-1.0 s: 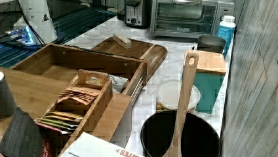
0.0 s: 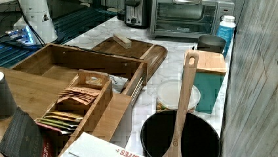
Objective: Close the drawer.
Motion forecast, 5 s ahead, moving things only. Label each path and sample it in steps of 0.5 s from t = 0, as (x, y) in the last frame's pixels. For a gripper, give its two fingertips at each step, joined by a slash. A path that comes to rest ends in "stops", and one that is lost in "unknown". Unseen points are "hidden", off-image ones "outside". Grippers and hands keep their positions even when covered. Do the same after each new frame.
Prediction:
wooden drawer with black handle: (82, 75) (82, 75) (82, 75) (82, 75) (81, 76) (81, 77) (70, 87) (57, 100) hidden hidden hidden
black robot gripper: outside outside outside outside (118, 51)/(119, 49) (109, 55)/(110, 53) (99, 64)/(101, 62) (89, 74)/(91, 71) (78, 82)/(81, 80) stops

